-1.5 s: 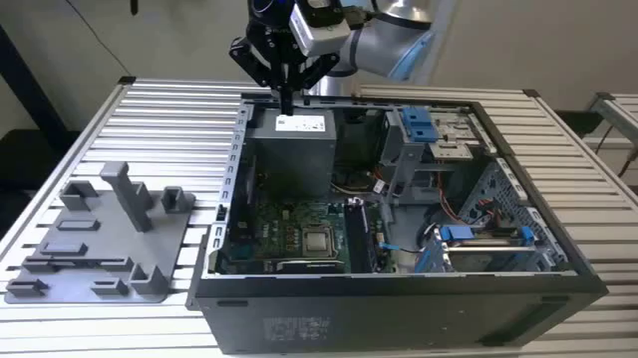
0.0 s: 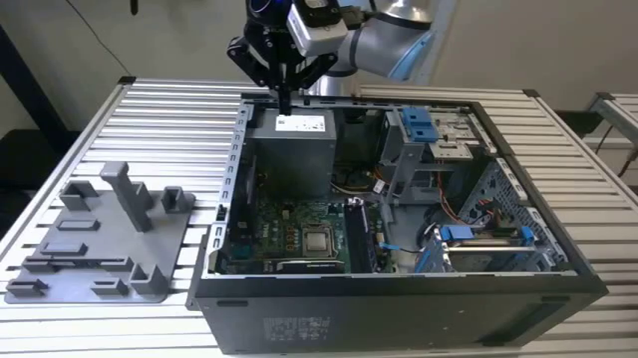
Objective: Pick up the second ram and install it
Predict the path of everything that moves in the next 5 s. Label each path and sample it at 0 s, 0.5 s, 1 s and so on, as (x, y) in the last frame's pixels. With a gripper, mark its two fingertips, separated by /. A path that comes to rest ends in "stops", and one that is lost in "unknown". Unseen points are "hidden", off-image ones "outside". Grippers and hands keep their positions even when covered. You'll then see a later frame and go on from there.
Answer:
gripper: (286, 110)/(286, 110) (278, 110)/(278, 110) (273, 109)/(272, 109) (265, 108)/(265, 108) (257, 108)/(257, 108) (251, 107)/(251, 107) (243, 107)/(243, 107) (235, 107)/(234, 107) (227, 107)/(227, 107) (220, 107)/(220, 107) (212, 107)/(212, 107)

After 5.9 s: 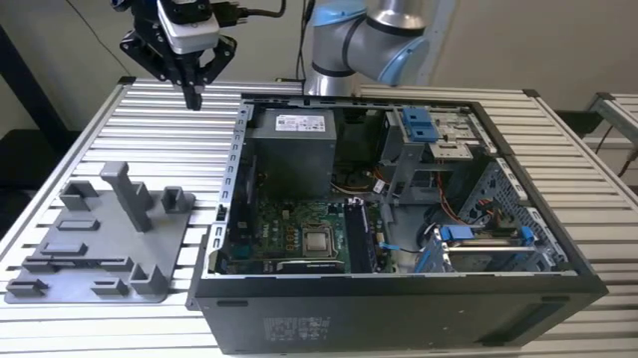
gripper: (197, 106)/(196, 106) (188, 106)/(187, 106) (180, 105)/(179, 105) (172, 105)/(171, 105) (164, 104)/(163, 104) (155, 104)/(155, 104) (147, 103)/(147, 103) (138, 103)/(138, 103) (130, 102)/(129, 102) (122, 102)/(122, 102) (115, 101)/(114, 101)

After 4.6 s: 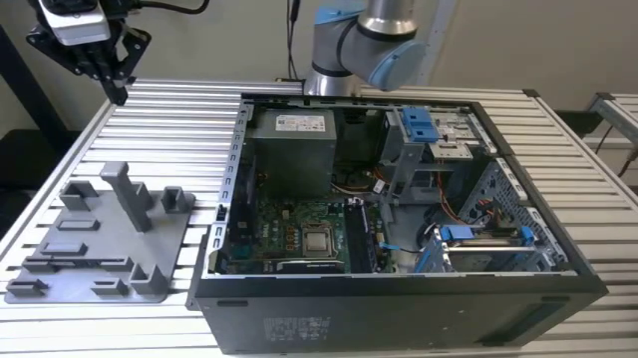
gripper: (121, 102)/(120, 102) (113, 101)/(113, 101) (105, 101)/(104, 101) (97, 100)/(97, 100) (90, 100)/(89, 100) (83, 99)/(82, 99) (79, 99)/(79, 98) (79, 99)/(79, 99) (76, 103)/(76, 103) (73, 108)/(72, 108) (70, 112)/(69, 112)

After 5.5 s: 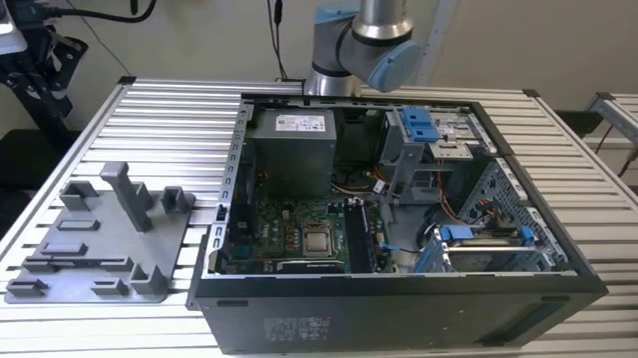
gripper: (64, 114)/(64, 114) (56, 116)/(56, 116) (51, 122)/(51, 122) (45, 130)/(44, 130) (39, 138)/(39, 138) (35, 143)/(34, 143) (29, 146)/(29, 146) (26, 148)/(25, 148) (24, 151)/(23, 151) (20, 157)/(20, 157) (16, 161)/(16, 161)

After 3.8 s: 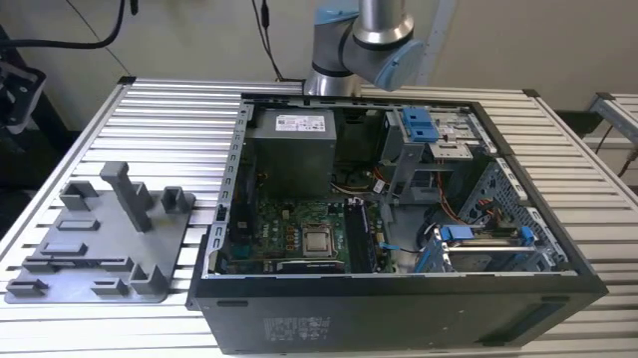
gripper: (25, 150)/(24, 150) (22, 155)/(21, 155) (18, 160)/(17, 160) (16, 161)/(15, 161) stops

